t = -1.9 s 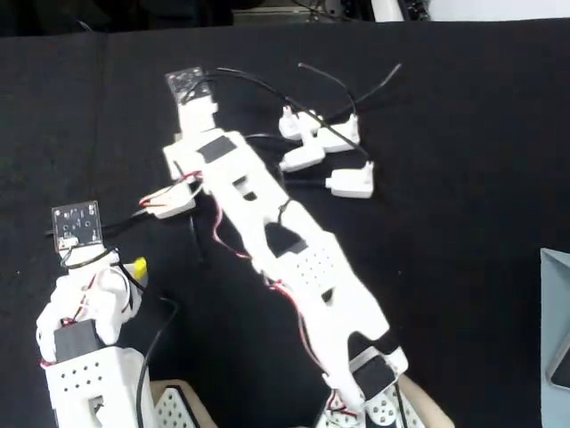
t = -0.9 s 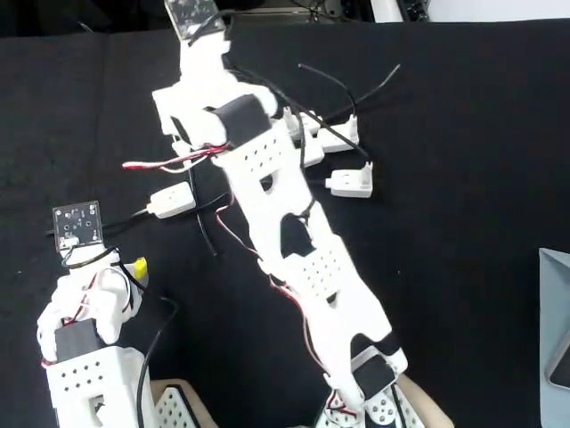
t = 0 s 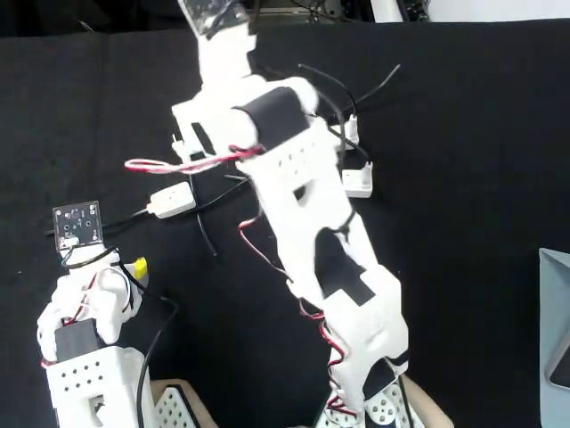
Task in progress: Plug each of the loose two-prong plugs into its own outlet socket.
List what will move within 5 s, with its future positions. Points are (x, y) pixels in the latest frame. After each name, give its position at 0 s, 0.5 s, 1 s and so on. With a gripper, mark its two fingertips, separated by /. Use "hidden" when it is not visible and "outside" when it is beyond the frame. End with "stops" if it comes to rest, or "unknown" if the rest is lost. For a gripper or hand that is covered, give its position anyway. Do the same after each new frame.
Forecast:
white two-prong plug with black cord: (182, 151) (180, 152) (178, 154) (175, 155) (167, 154) (163, 128) (196, 138) (284, 209) (328, 249) (330, 252) hidden
right gripper: (198, 134)/(231, 122) (191, 147)/(220, 135) (183, 161)/(209, 148) (176, 175)/(198, 161) (165, 165)/(180, 158) (160, 142)/(177, 135) (193, 151)/(209, 142) (279, 215)/(291, 201) (325, 254)/(330, 238) (330, 261)/(330, 243) (329, 259)/(331, 242)

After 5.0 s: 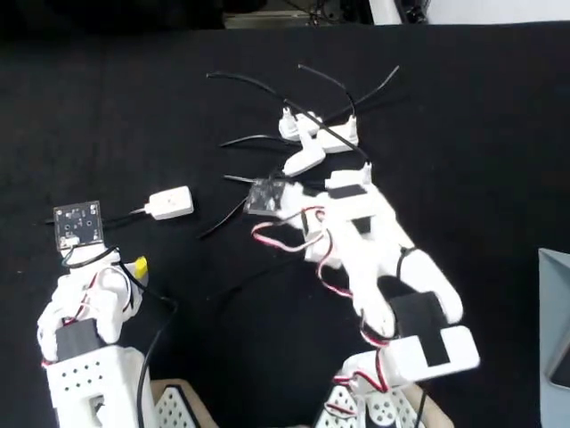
white two-prong plug with black cord: hidden hidden (312, 255) (312, 258) (310, 262) (317, 262) (319, 261) (320, 262) (322, 263) (325, 264) (329, 266)
right gripper: (329, 259)/(331, 242) (318, 260)/(329, 245) (309, 261)/(322, 248) (307, 264)/(321, 251) (304, 268)/(319, 255) (311, 269)/(326, 255) (313, 268)/(328, 254) (314, 268)/(329, 255) (316, 269)/(331, 256) (319, 271)/(334, 257) (322, 271)/(336, 258)

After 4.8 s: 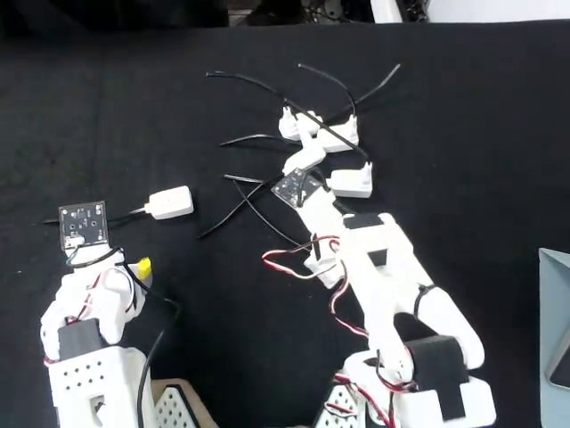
white two-prong plug with black cord: (328, 265) (330, 268) (332, 270) (331, 269) (311, 259) (242, 244) (212, 248) (224, 240) (244, 232) (248, 229) (250, 230)
left gripper: (105, 260)/(147, 259) (105, 260)/(147, 259) (105, 260)/(147, 259) (105, 260)/(147, 259) (109, 254)/(153, 252) (128, 223)/(181, 221) (145, 211)/(193, 210) (143, 214)/(191, 215) (136, 210)/(179, 216) (156, 198)/(188, 220) (162, 187)/(183, 209)
right gripper: (322, 271)/(336, 258) (322, 272)/(336, 258) (322, 272)/(337, 259) (321, 271)/(336, 257) (302, 261)/(318, 248) (234, 246)/(249, 234) (203, 252)/(219, 241) (214, 243)/(233, 234) (234, 231)/(254, 224) (239, 229)/(258, 222) (240, 230)/(260, 224)

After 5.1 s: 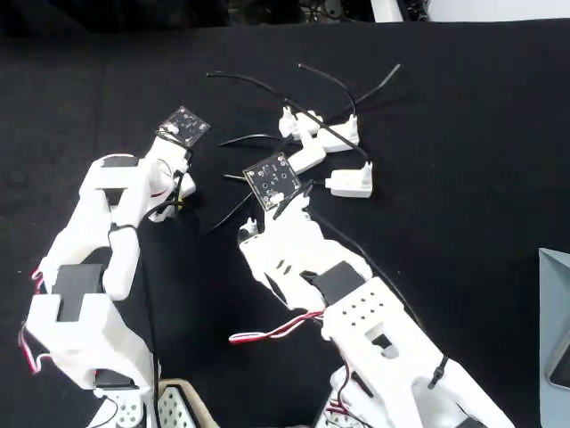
white two-prong plug with black cord: (250, 231) (250, 231) (281, 215) (281, 215) (246, 226) (231, 231) (217, 235) (205, 239) (203, 239) (227, 223) (260, 201)
white outlet socket with black cord: (174, 193) (169, 188) (205, 251) (195, 252) (197, 252) (197, 253) (196, 254) (196, 254) (195, 255) (217, 238) (247, 216)
left gripper: (163, 185)/(181, 206) (159, 179)/(177, 202) (193, 243)/(211, 265) (184, 243)/(204, 260) (157, 226)/(185, 243) (140, 235)/(169, 246) (123, 244)/(153, 249) (110, 252)/(140, 251) (111, 254)/(141, 253) (112, 252)/(142, 250) (112, 249)/(143, 247)
right gripper: (240, 231)/(260, 225) (240, 231)/(260, 225) (271, 214)/(291, 210) (271, 214)/(291, 210) (236, 227)/(256, 220) (222, 232)/(241, 224) (208, 237)/(226, 229) (197, 241)/(214, 232) (195, 242)/(213, 233) (219, 224)/(238, 216) (252, 200)/(273, 192)

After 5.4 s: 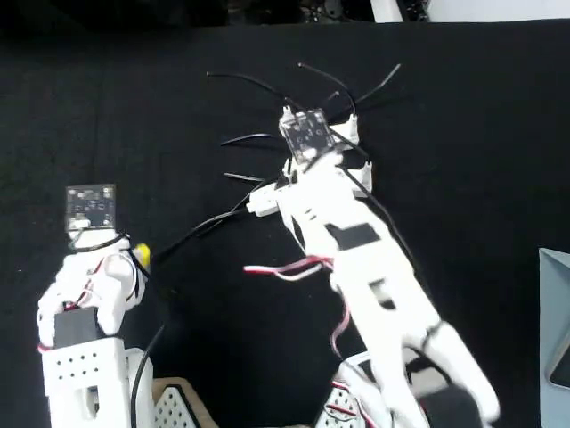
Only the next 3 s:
left gripper: (112, 247)/(143, 243) (74, 221)/(90, 216) (124, 247)/(136, 247) (120, 262)/(130, 262) (110, 277)/(119, 276) (108, 283)/(117, 282) (106, 288)/(115, 286)
right gripper: (279, 181)/(300, 174) (297, 212)/(318, 205) (301, 232)/(314, 227) (327, 252)/(339, 249) (348, 267)/(359, 266) stops

